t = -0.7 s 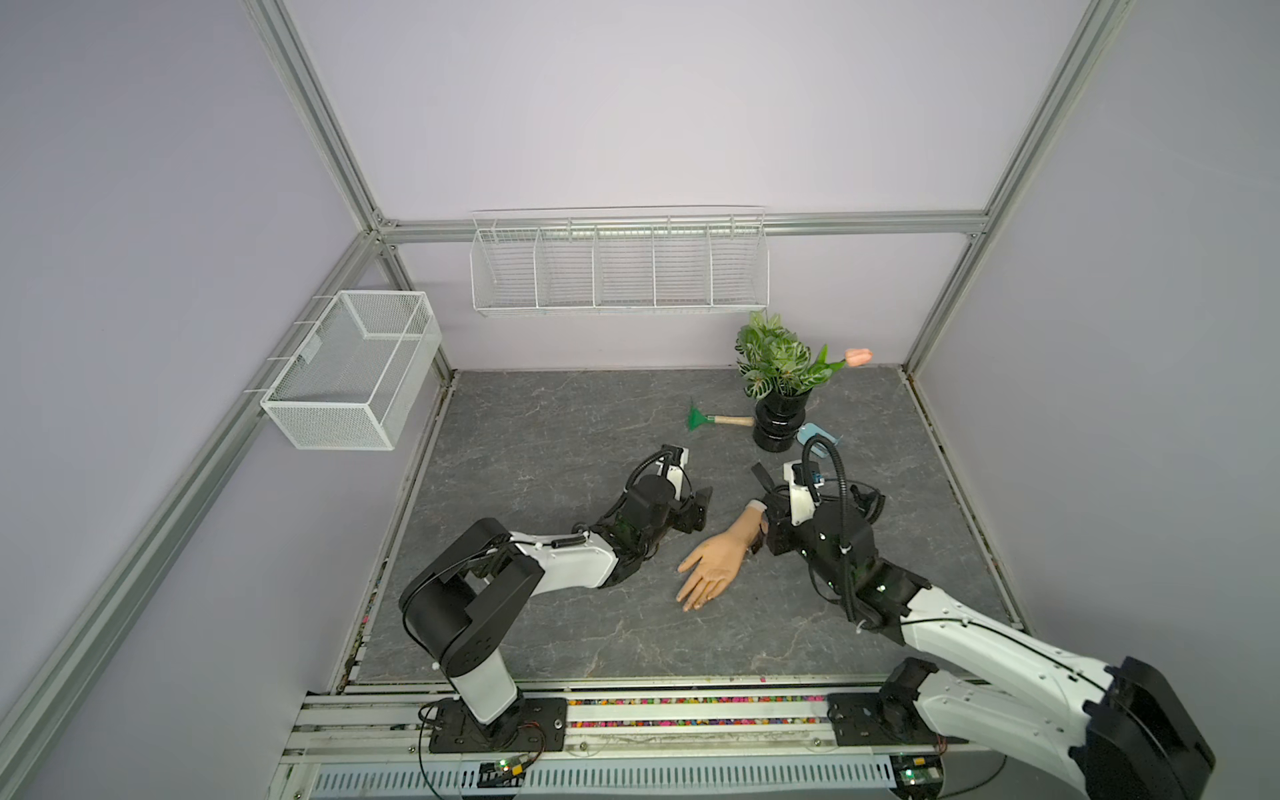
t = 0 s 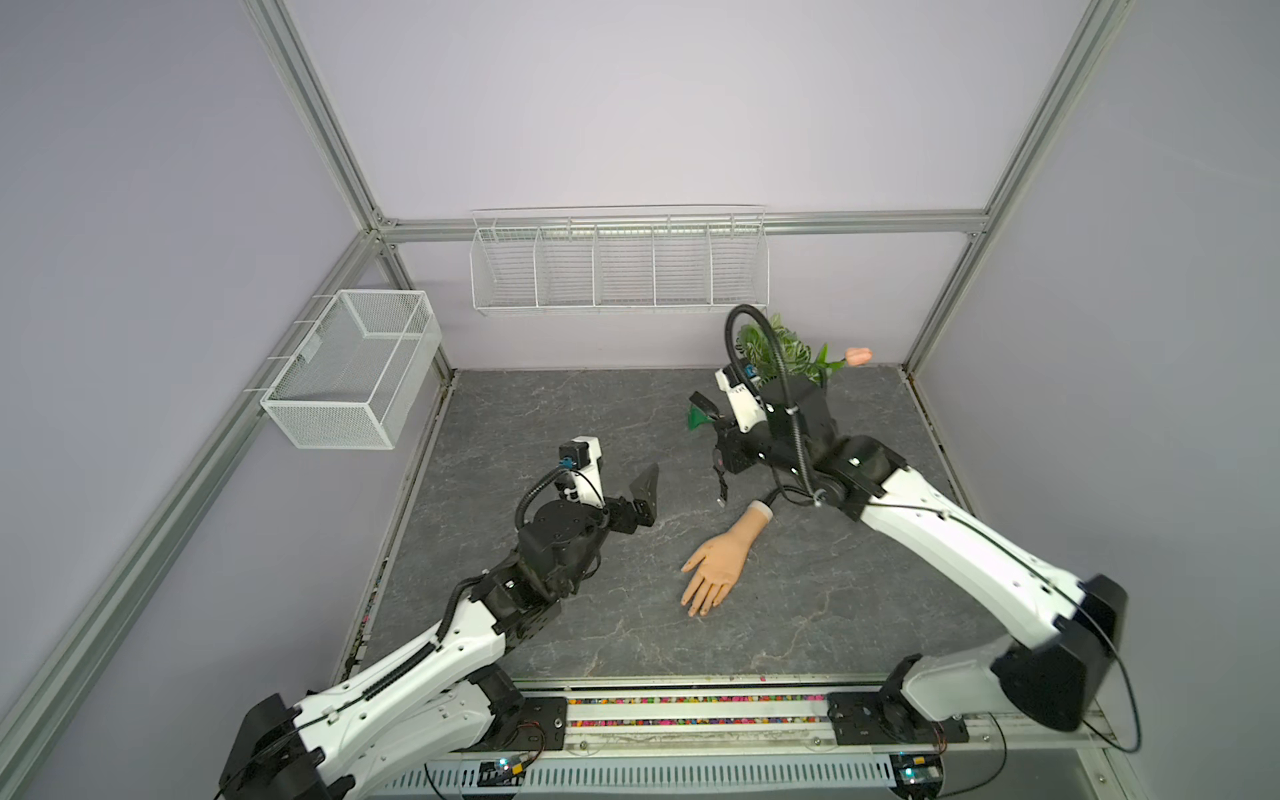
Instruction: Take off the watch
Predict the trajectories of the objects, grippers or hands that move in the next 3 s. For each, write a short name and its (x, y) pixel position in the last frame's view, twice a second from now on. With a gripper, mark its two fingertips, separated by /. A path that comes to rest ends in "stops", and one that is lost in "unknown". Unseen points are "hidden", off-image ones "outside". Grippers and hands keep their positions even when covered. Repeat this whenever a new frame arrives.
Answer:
black wristwatch: (720, 472) (653, 460) (596, 472) (582, 507) (591, 502) stops
robot's left gripper: (601, 461)/(655, 467) (529, 499)/(587, 494) (526, 512)/(584, 506) (527, 518)/(584, 511) (510, 523)/(567, 511) (458, 502)/(514, 477) (463, 494)/(516, 477)
robot's right gripper: (714, 425)/(716, 424) (638, 375)/(640, 373) (591, 441)/(592, 439) (571, 476)/(575, 471) (553, 497)/(574, 474) (654, 476)/(696, 443) (851, 491)/(902, 498)

